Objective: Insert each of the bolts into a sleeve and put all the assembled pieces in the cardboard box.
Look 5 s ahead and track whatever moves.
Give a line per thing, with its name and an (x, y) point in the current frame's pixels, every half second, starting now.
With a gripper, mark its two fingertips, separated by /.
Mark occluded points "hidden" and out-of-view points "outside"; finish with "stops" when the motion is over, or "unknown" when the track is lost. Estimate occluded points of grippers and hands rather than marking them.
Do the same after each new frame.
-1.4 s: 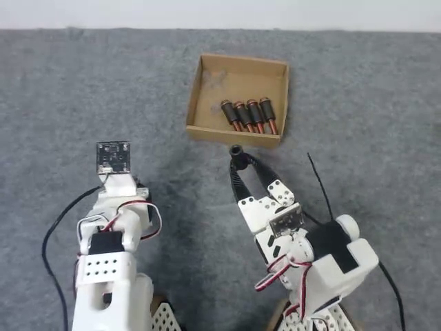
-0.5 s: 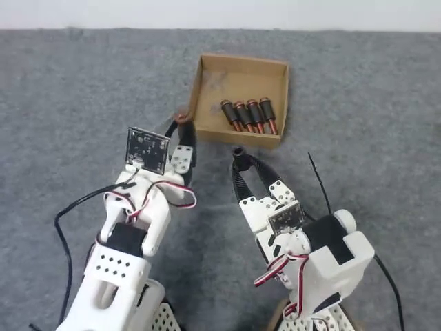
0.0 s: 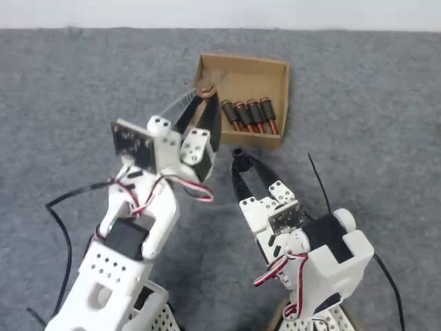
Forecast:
copper bolt: (206, 100) (219, 106) (232, 111) (237, 118) (235, 121) (228, 118) (231, 122) (233, 127) (234, 135) (235, 143) (236, 152)
left gripper: (199, 94)/(214, 93) (213, 101)/(227, 99) (227, 107)/(241, 106) (232, 113)/(246, 112) (230, 116)/(243, 116) (222, 114)/(235, 114) (224, 118)/(238, 117) (227, 123)/(240, 122) (228, 130)/(240, 130) (228, 139)/(240, 138) (228, 147)/(240, 146)

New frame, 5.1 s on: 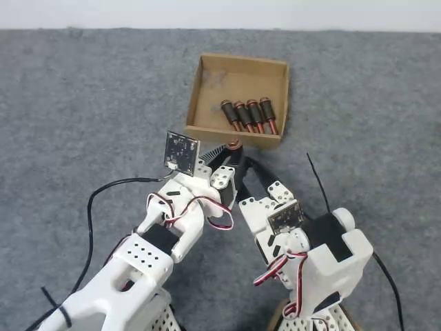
copper bolt: (236, 154) (239, 156) (243, 159) (246, 161) (246, 161) (246, 161) (247, 160) (252, 157) (256, 144) (258, 115) (262, 92)
black sleeve: (239, 161) (241, 160) (244, 160) (245, 160) (245, 160) (245, 160) (246, 159) (252, 156) (255, 142) (257, 112) (261, 88)
left gripper: (228, 148)/(240, 148) (221, 147)/(237, 147) (214, 145)/(233, 147) (195, 143)/(217, 145) (135, 144)/(158, 140) (109, 164)/(131, 159) (123, 185)/(141, 182) (124, 187)/(133, 186) (124, 189)/(129, 189) stops
right gripper: (233, 165)/(247, 158) (235, 164)/(249, 157) (236, 163)/(251, 156) (238, 162)/(252, 155) (238, 162)/(252, 155) (238, 162)/(252, 155) (239, 161)/(253, 155) (244, 157)/(259, 151) (247, 144)/(262, 138) (249, 114)/(264, 110) (254, 91)/(268, 87)

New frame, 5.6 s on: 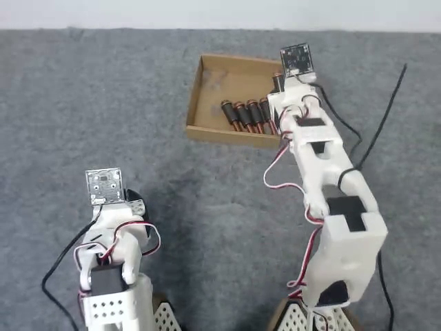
copper bolt: (280, 90) (275, 97) (271, 99) hidden hidden hidden (274, 107) stops
black sleeve: (279, 85) (274, 91) (269, 94) hidden hidden hidden (274, 101) stops
right gripper: (273, 90)/(287, 87) (267, 95)/(281, 92) (264, 97)/(278, 94) (264, 99)/(279, 96) (289, 101)/(304, 99) (314, 103)/(328, 102) (327, 123)/(341, 122) (323, 168)/(335, 168) (321, 204)/(329, 205) (316, 196)/(323, 197) (312, 214)/(318, 214)

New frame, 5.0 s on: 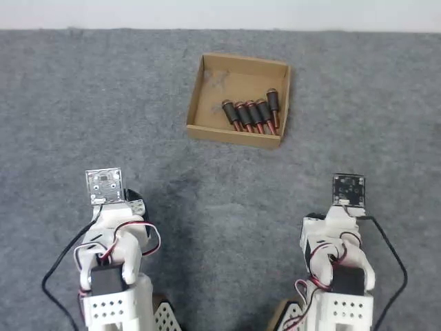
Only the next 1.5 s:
left gripper: (124, 189)/(129, 189) (126, 204)/(131, 204) (127, 210)/(132, 210) (127, 210)/(132, 210)
right gripper: (312, 214)/(318, 214) (312, 223)/(318, 223) (312, 226)/(318, 227) (312, 226)/(318, 227)

